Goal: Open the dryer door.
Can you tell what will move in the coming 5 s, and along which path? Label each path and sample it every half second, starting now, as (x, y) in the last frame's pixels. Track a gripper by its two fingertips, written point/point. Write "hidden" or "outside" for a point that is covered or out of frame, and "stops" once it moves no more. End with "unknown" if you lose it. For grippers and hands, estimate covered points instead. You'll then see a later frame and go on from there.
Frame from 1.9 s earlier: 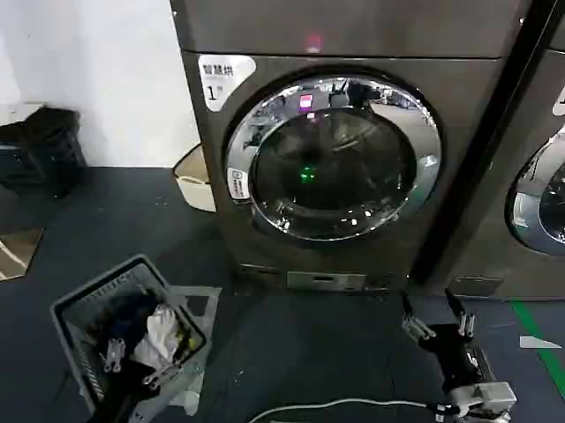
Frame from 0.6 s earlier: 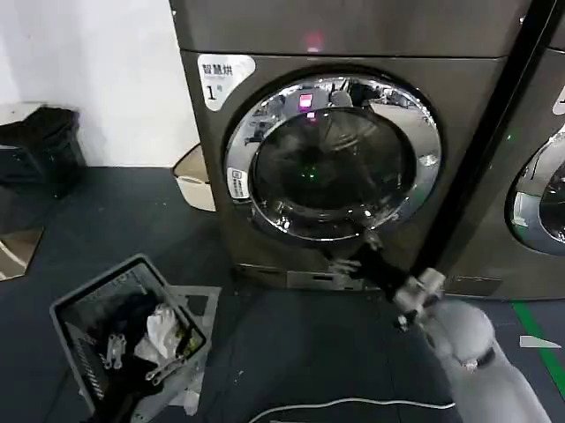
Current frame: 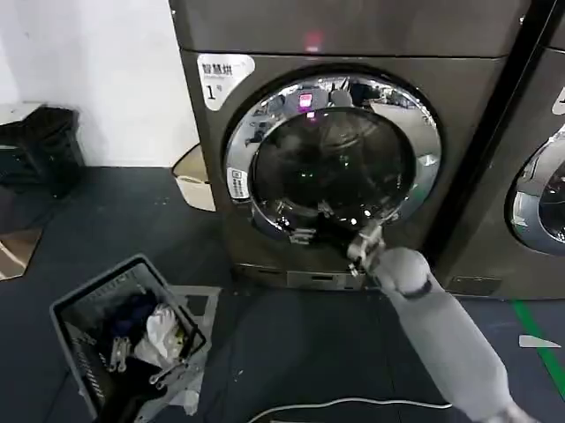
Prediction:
round chrome-rimmed dryer door: (334, 159) (334, 159) (334, 159) (333, 161) (331, 170) (334, 185) (342, 200) (354, 214) (355, 215) (377, 221) (426, 234)
left gripper: (132, 317)/(196, 330) (132, 318)/(196, 331) (132, 318)/(196, 332) (127, 313)/(190, 329) (131, 282)/(175, 294) (129, 244)/(164, 253) (147, 218)/(176, 228) (193, 213)/(217, 228) (247, 223)/(267, 247) (302, 235)/(320, 267) (359, 250)/(379, 288)
right gripper: (275, 231)/(305, 194) (246, 214)/(273, 186) (232, 208)/(258, 181) (224, 215)/(251, 185) (220, 239)/(248, 202) (239, 281)/(259, 236) (275, 325)/(282, 278) (313, 347)/(317, 297) (365, 320)/(380, 283) (397, 303)/(418, 275) outside

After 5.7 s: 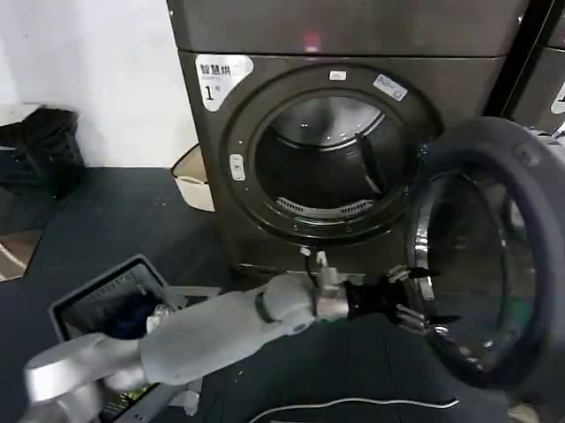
round chrome-rimmed dryer door: (496, 251) (510, 246) (522, 239) (530, 227) (534, 218) (533, 213) stops
left gripper: (440, 272)/(461, 317) (471, 254)/(494, 298) (493, 236)/(518, 279) (477, 219)/(502, 258) (456, 210)/(480, 250) (427, 214)/(447, 261) (355, 233)/(374, 274) (254, 260)/(265, 301) (179, 283)/(180, 328) (135, 298)/(124, 353) (115, 300)/(101, 357)

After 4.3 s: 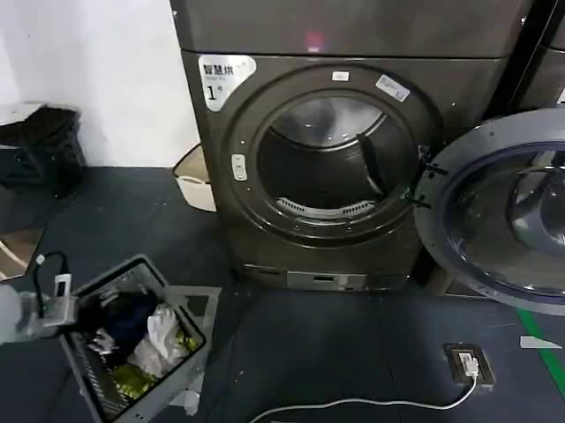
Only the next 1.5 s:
left gripper: (147, 296)/(138, 349) (117, 301)/(102, 359) (111, 299)/(99, 355) (111, 299)/(99, 355)

